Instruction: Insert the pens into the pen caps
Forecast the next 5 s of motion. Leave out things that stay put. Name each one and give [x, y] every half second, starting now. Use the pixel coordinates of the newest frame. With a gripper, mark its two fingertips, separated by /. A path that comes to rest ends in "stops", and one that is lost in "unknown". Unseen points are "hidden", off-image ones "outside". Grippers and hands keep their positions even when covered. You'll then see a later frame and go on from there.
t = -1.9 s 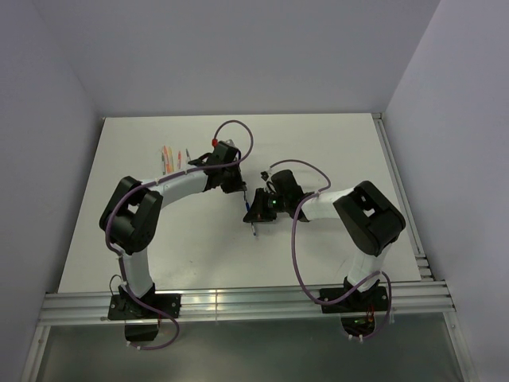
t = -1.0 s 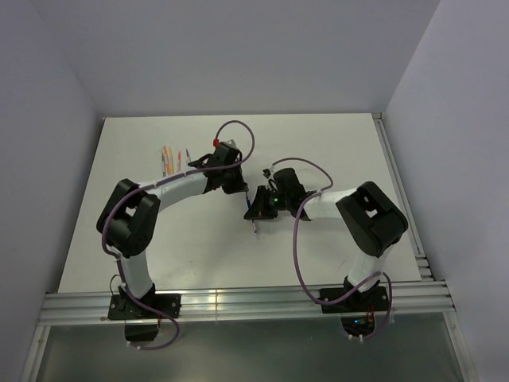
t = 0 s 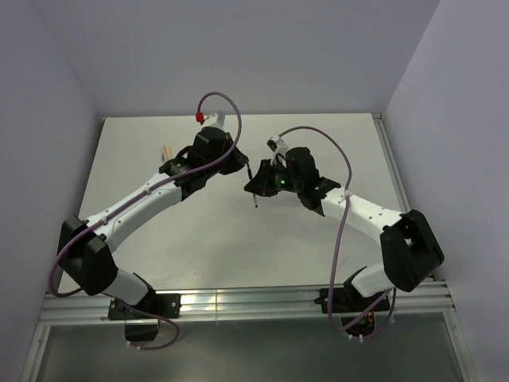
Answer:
blue pen: [252, 185] [259, 168] [260, 164] [252, 177] [249, 179] [249, 180] [250, 180] [251, 180] [252, 181] [254, 181] [256, 180]
clear pen cap with blue clip: [248, 166] [257, 147] [258, 142] [247, 154] [243, 154] [243, 155] [245, 156] [245, 156] [246, 157] [248, 158] [251, 158]
robot's left gripper: [246, 160]/[246, 160] [260, 178]/[260, 178] [236, 172]/[251, 171] [227, 132]/[245, 133] [235, 129]/[242, 140] [241, 135]/[245, 146] [245, 139]/[248, 149] [248, 143]/[250, 151] [251, 149]/[252, 150] [255, 151]/[256, 152] [259, 150]/[260, 151]
robot's right gripper: [246, 187]/[247, 187] [253, 170]/[254, 170] [253, 166]/[254, 166] [242, 184]/[243, 183] [239, 185]/[239, 184] [239, 186]/[239, 185] [241, 186]/[241, 185] [241, 186]/[241, 185] [241, 186]/[241, 185] [244, 186]/[244, 185] [247, 184]/[248, 183]

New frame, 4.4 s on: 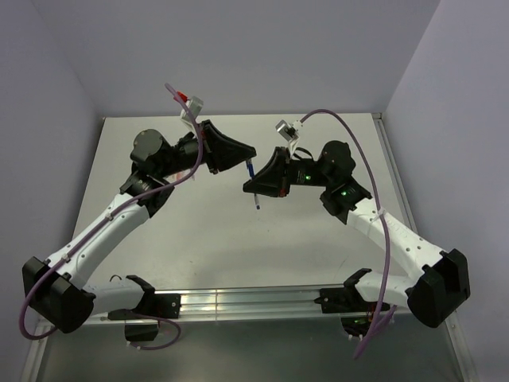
blue pen: [254, 181] [256, 180] [258, 179] [260, 177] [261, 175] [261, 169] [261, 177] [266, 176] [272, 175] [278, 174] [278, 174]
clear pen cap with blue clip: [248, 158] [251, 158] [253, 157] [255, 156] [256, 154] [258, 149] [262, 160] [267, 161] [273, 161] [279, 161] [279, 161]
robot's left gripper: [255, 151]/[255, 152] [259, 150]/[259, 151] [259, 147]/[260, 148] [258, 147]/[260, 147] [259, 143]/[261, 144] [260, 138]/[262, 138] [261, 154]/[264, 154] [257, 150]/[265, 151] [233, 144]/[244, 143] [219, 145]/[230, 143] [217, 148]/[231, 144]
robot's right gripper: [243, 186]/[243, 185] [247, 184]/[248, 183] [249, 180]/[250, 179] [251, 179]/[252, 178] [251, 176]/[253, 175] [256, 168]/[266, 163] [278, 163]/[293, 162] [280, 165]/[295, 164] [279, 166]/[295, 165] [280, 159]/[294, 160] [280, 167]/[289, 169]

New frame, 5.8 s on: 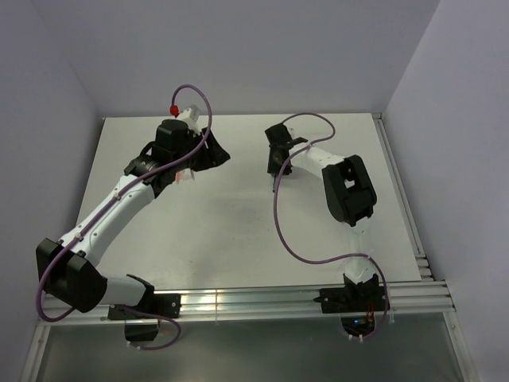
blue pen: [276, 174] [277, 174] [277, 175] [261, 177] [252, 181] [252, 181] [251, 182] [251, 182] [250, 183] [251, 181] [252, 178]
clear pen cap with blue clip: [278, 161] [278, 161] [277, 160] [254, 159] [243, 162] [242, 163] [242, 163] [242, 164] [242, 165] [244, 162] [245, 160]
robot's left gripper: [215, 159]/[228, 156] [215, 159]/[227, 156] [215, 160]/[227, 157] [216, 159]/[227, 155] [220, 157]/[231, 153] [229, 163]/[241, 159] [235, 160]/[245, 157] [242, 158]/[244, 158] [240, 160]/[242, 159] [242, 156]/[244, 156] [244, 155]/[246, 155]
robot's right gripper: [273, 174]/[279, 174] [278, 175]/[278, 175] [277, 174]/[278, 174] [259, 176]/[260, 176] [251, 180]/[251, 179] [248, 179]/[249, 179] [248, 180]/[249, 179] [248, 180]/[249, 179] [247, 180]/[248, 179] [248, 176]/[248, 176] [249, 175]/[250, 175]

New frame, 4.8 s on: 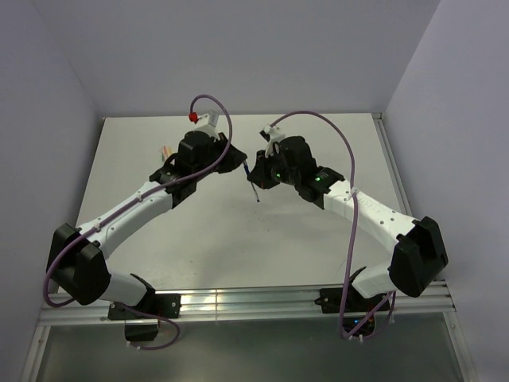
blue pen: [251, 179] [252, 178] [254, 181] [254, 178] [253, 180] [243, 222] [238, 226] [238, 226] [238, 226] [238, 226] [240, 216]
clear pen cap with blue clip: [245, 161] [246, 159] [247, 161] [249, 159] [250, 157] [246, 164] [220, 177] [203, 174] [202, 175] [203, 174] [212, 157]
robot's left gripper: [244, 157]/[245, 156] [245, 155]/[247, 155] [248, 156]/[250, 156] [248, 154]/[250, 153] [250, 151]/[252, 151] [247, 154]/[248, 154] [218, 171]/[219, 170] [200, 167]/[202, 166] [199, 170]/[201, 169] [201, 170]/[202, 169] [211, 148]/[212, 148]
robot's right gripper: [249, 176]/[250, 176] [251, 174]/[251, 174] [252, 176]/[252, 175] [251, 174]/[252, 173] [250, 166]/[253, 165] [254, 152]/[261, 150] [246, 184]/[254, 181] [232, 217]/[240, 212] [233, 228]/[240, 222] [235, 226]/[237, 224] [240, 208]/[240, 208]

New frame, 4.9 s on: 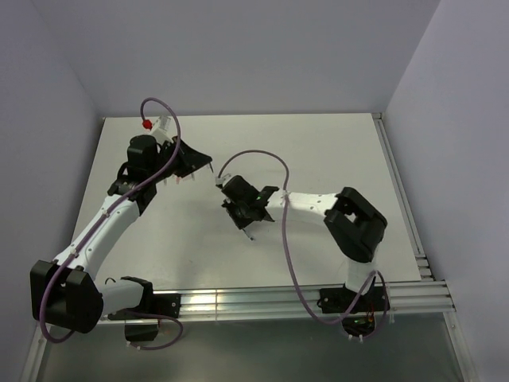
blue pen: [240, 226] [240, 186] [242, 176] [247, 172] [250, 170] [252, 170] [252, 170] [253, 170] stops
clear pen cap with blue clip: [210, 166] [217, 131] [232, 131] [241, 137] [245, 141] [247, 141] [247, 141] [247, 138] [247, 138] [248, 140] [251, 145]
robot's left gripper: [208, 158]/[209, 158] [214, 120]/[215, 120] [232, 118]/[232, 119] [241, 127]/[241, 127] [244, 129]/[244, 129] [248, 131]/[248, 131] [247, 129]/[248, 129] [247, 125]/[247, 126] [247, 125]/[247, 126] [247, 127]/[247, 128] [252, 133]/[252, 134]
robot's right gripper: [238, 222]/[238, 222] [241, 177]/[241, 177] [239, 174]/[239, 174] [246, 169]/[246, 169] [249, 168]/[249, 168] [251, 168]/[251, 168] [251, 167]/[251, 167] [252, 167]/[252, 167] stops

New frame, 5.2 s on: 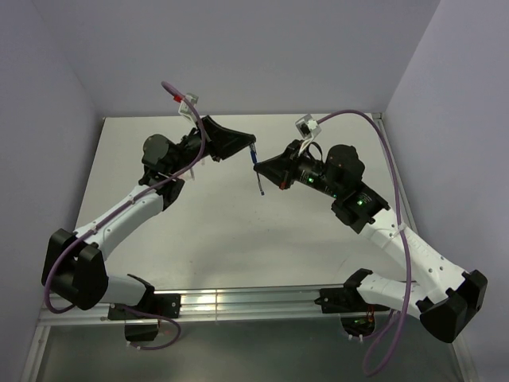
blue pen: [257, 169] [258, 172] [258, 182] [257, 189] [258, 191] [259, 192] [260, 192] [262, 184] [264, 180] [265, 183] [265, 184]
clear pen cap with blue clip: [252, 146] [254, 150] [255, 162] [254, 171] [254, 173] [255, 175] [255, 175] [256, 164] stops
robot's left gripper: [254, 137]/[254, 137] [255, 141]/[256, 141] [257, 157]/[258, 156] [255, 168]/[256, 167] [254, 173]/[255, 171] [256, 175]/[257, 173] [256, 174]/[257, 172] [257, 151]/[258, 150] [256, 148]/[257, 148] [256, 153]/[256, 154] [260, 154]/[260, 156]
robot's right gripper: [256, 165]/[256, 165] [257, 168]/[257, 168] [257, 179]/[257, 179] [255, 188]/[255, 188] [254, 191]/[255, 191] [253, 189]/[255, 190] [256, 188]/[256, 188] [257, 169]/[257, 169] [256, 167]/[256, 167] [256, 173]/[256, 173] [258, 174]/[258, 173]

